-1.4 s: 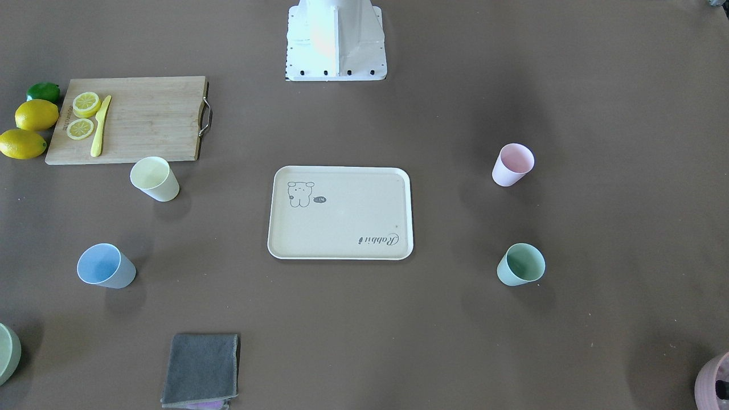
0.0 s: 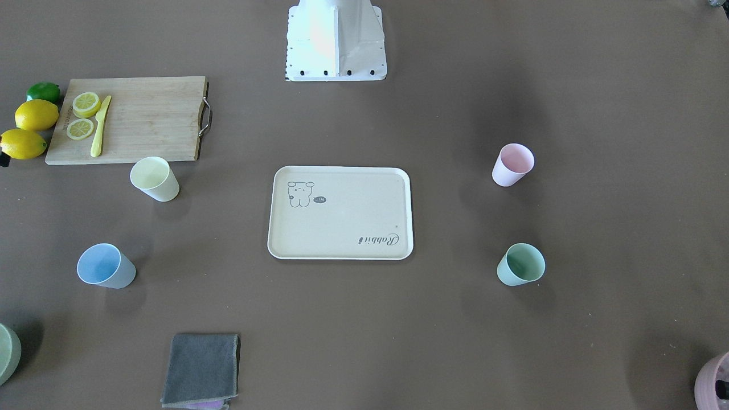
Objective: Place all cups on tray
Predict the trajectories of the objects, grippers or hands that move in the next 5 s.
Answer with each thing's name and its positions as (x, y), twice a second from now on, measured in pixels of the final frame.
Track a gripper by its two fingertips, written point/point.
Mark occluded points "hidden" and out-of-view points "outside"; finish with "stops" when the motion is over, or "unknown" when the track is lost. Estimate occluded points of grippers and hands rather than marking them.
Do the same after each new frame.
cream cup: (155, 179) (155, 179) (168, 178) (191, 176) (214, 175) (246, 174) (286, 173) (296, 173) (299, 172) stops
pink cup: (513, 164) (513, 164) (513, 164) (513, 164) (513, 164) (513, 164) (513, 164) (485, 168) (450, 172) (416, 176) (399, 177)
robot's left gripper: outside outside/(700, 145) (693, 152)/(653, 149) (679, 153)/(640, 150) (640, 157)/(602, 155) (576, 164)/(540, 163) (542, 167)/(513, 166) (520, 167)/(518, 167) (476, 170)/(475, 170) (426, 176)/(425, 176) (401, 171)/(400, 171)
robot's right gripper: (6, 162)/outside (88, 166)/(43, 174) (136, 168)/(94, 176) (154, 175)/(118, 181) (178, 180)/(172, 181) (239, 172)/(238, 172) (275, 173)/(274, 174) (281, 174)/(280, 174) (283, 175)/(264, 177) (238, 181)/(194, 185) (159, 222)/(112, 226)

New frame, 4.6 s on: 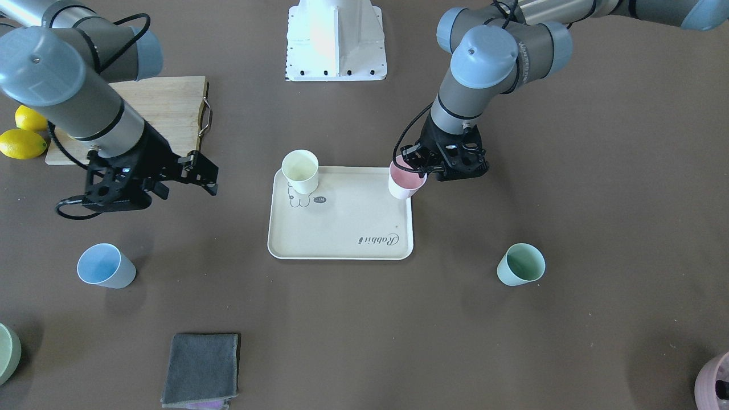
pink cup: (407, 178) (397, 177) (387, 177) stops
blue cup: (106, 265) (106, 265) (106, 265) (132, 259) (187, 245) (245, 230) (304, 211) (306, 212) stops
green cup: (521, 264) (521, 264) (521, 264) (521, 264) (521, 264) (521, 264) (521, 264) (520, 264) (520, 264) (499, 261) (436, 249)
robot's left gripper: (418, 175)/(417, 175) (397, 171)/(396, 171) (391, 174)/(389, 174) (407, 172)/(374, 174) (492, 181)/(447, 180) (563, 208)/(516, 205) (572, 244)/(526, 242) (568, 272)/(522, 270) (561, 273)/(522, 271) (517, 267)/(514, 266) (442, 251)/(440, 251)
robot's right gripper: (213, 191)/(169, 195) (139, 235)/(91, 239) (97, 261)/(47, 265) (96, 271)/(61, 273) (142, 250)/(138, 250) (231, 226)/(229, 226) (288, 207)/(287, 207) (301, 206)/(289, 205) (302, 198)/(261, 197) (280, 204)/(236, 201) (253, 212)/(209, 210)

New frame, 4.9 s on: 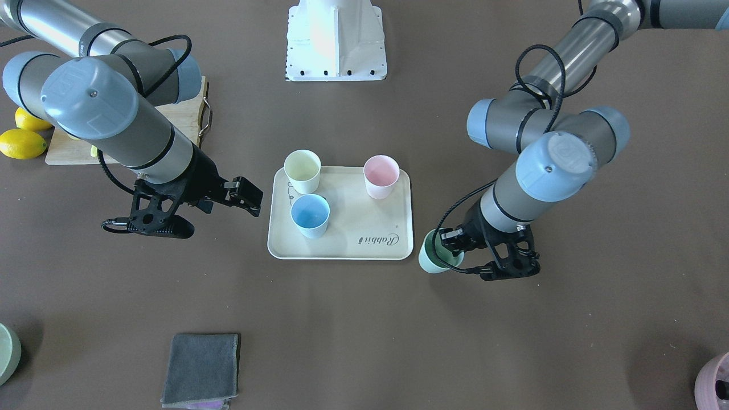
green cup: (441, 251) (415, 240) (389, 229) (375, 223) stops
robot's left gripper: (455, 255)/(453, 255) (395, 233)/(394, 234) (387, 224)/(381, 225) (435, 210)/(400, 212) (611, 190)/(557, 186) outside/(718, 154) outside/(724, 131) outside/(722, 130) outside/(724, 133) outside/(725, 133) outside
robot's right gripper: (257, 211)/(213, 208) (232, 217)/(188, 215) (226, 217)/(182, 215) (195, 221)/(149, 219) (93, 222)/(41, 227) (4, 211)/outside outside outside outside outside outside

